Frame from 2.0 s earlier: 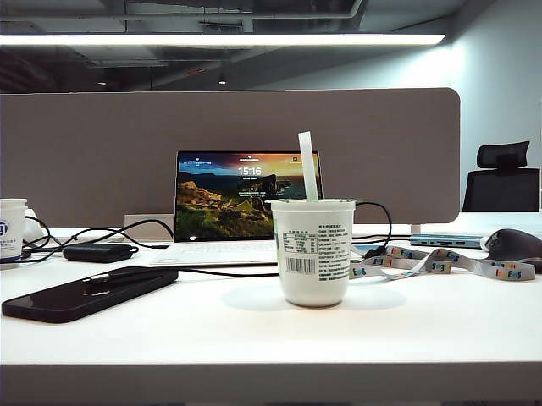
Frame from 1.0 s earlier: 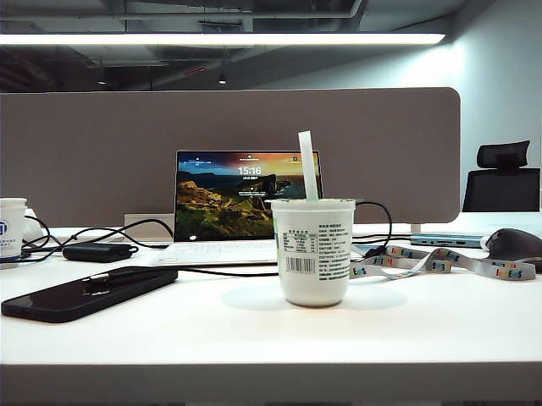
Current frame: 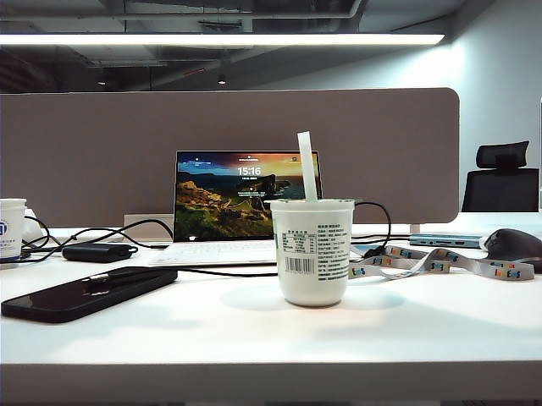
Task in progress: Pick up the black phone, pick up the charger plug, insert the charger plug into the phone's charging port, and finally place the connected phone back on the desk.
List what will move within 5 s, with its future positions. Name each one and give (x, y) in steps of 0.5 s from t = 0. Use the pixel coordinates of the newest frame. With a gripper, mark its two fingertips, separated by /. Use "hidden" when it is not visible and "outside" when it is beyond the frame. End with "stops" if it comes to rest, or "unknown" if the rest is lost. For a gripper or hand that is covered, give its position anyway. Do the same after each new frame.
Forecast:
robot's left gripper: outside outside outside (65, 9)/(68, 6) (77, 79)/(80, 78) (62, 124)/(64, 122) (67, 193)/(69, 191) (64, 221)/(83, 200) (78, 209)/(81, 206) (170, 176)/(172, 173) (198, 173)/(200, 171)
robot's right gripper: outside outside outside outside (183, 66)/(186, 68) (119, 89)/(122, 91) (97, 167)/(101, 169) (179, 196)/(182, 197) (202, 163)/(205, 163) (318, 127)/(321, 128) (285, 119)/(287, 120)

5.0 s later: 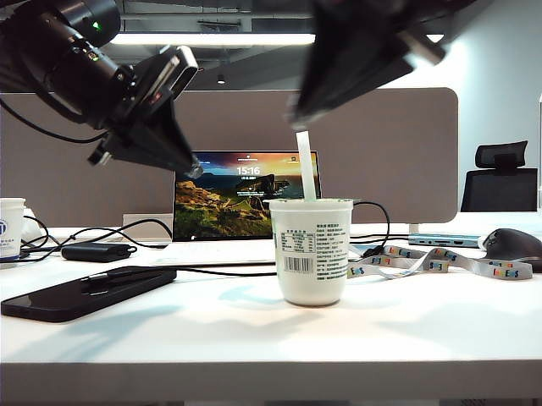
black phone: (89, 293) (89, 293) (89, 293) (89, 293) (89, 293) (89, 293) (90, 294) (93, 294) (104, 297) (108, 297) (123, 295)
charger plug on black cable: (105, 277) (105, 277) (105, 277) (105, 277) (105, 277) (105, 277) (106, 277) (107, 277) (116, 279) (119, 279) (129, 280)
robot's left gripper: (199, 172)/(201, 170) (141, 177)/(144, 175) (75, 197)/(78, 195) (80, 238)/(82, 236) (72, 277)/(86, 263) (64, 286)/(92, 260) (86, 286)/(113, 262) (89, 285)/(116, 260) (90, 286)/(117, 257) (88, 294)/(117, 266) (114, 288)/(139, 256)
robot's right gripper: (289, 118)/(292, 119) (178, 154)/(181, 155) (117, 195)/(121, 196) (123, 214)/(126, 214) (100, 252)/(104, 252) (142, 246)/(145, 246) (138, 276)/(141, 276) (134, 246)/(137, 246) (138, 265)/(141, 265) (142, 304)/(145, 304) (148, 306)/(151, 306)

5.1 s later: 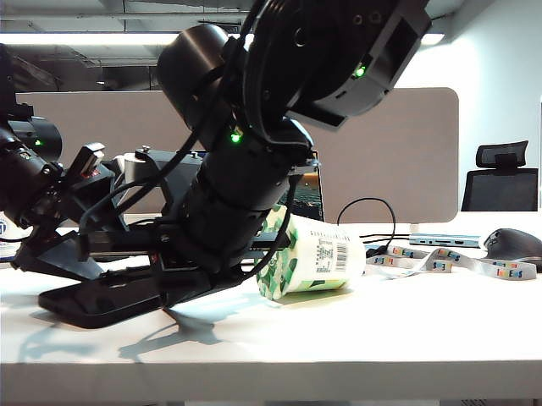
black phone: (124, 295) (135, 278) (136, 278) (140, 262) (140, 169) (159, 39) (158, 7) (168, 1) hidden hidden hidden
charger plug on black cable: (130, 280) (153, 284) (158, 291) (157, 295) (147, 296) stops
robot's left gripper: (117, 285)/(141, 253) (132, 274)/(153, 232) (127, 289)/(142, 269) (131, 277)/(135, 272) (136, 177)/(139, 174) (157, 32)/(158, 29) outside outside outside outside outside
robot's right gripper: (150, 306)/(153, 306) (157, 302)/(160, 302) (158, 300)/(161, 300) (162, 182)/(165, 183) (196, 57)/(198, 58) outside outside outside outside outside outside

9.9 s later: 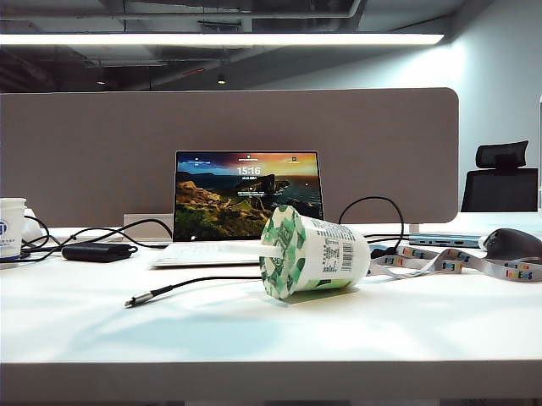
black phone: hidden hidden hidden (280, 28) (270, 51) (281, 46) (287, 40) (304, 21) hidden hidden hidden
robot's left gripper: outside outside outside outside (241, 8)/(242, 4) outside outside (250, 7)/outside outside outside outside
robot's right gripper: outside outside outside outside outside outside/(290, 44) (286, 37)/(288, 43) (295, 32)/(296, 36) outside outside outside

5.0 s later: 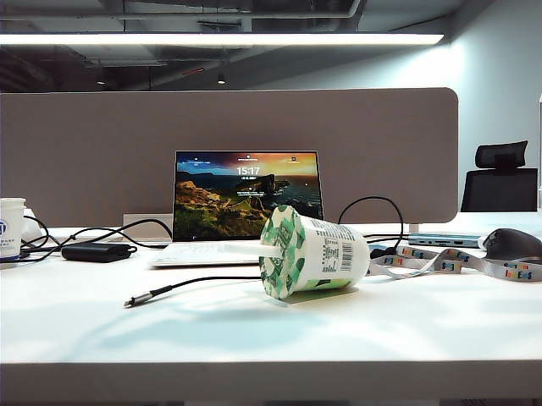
black phone: hidden hidden hidden hidden hidden (196, 3) (164, 10) (158, 12) stops
sealed drink cup with straw: (311, 252) (311, 252) (311, 252) (311, 252) (311, 252) (311, 252) (311, 252) (311, 252) (341, 250) (376, 246) (383, 244)
gray lanyard with colorful letters: (451, 263) (451, 263) (451, 263) (451, 263) (451, 263) (451, 263) (451, 263) (451, 263) (461, 262) (471, 261) (473, 261)
robot's right gripper: outside outside outside outside outside outside (251, 98)/(278, 115) (220, 194)/(222, 195) (275, 235)/(277, 235) (343, 240)/(345, 240) (281, 132)/(284, 133)

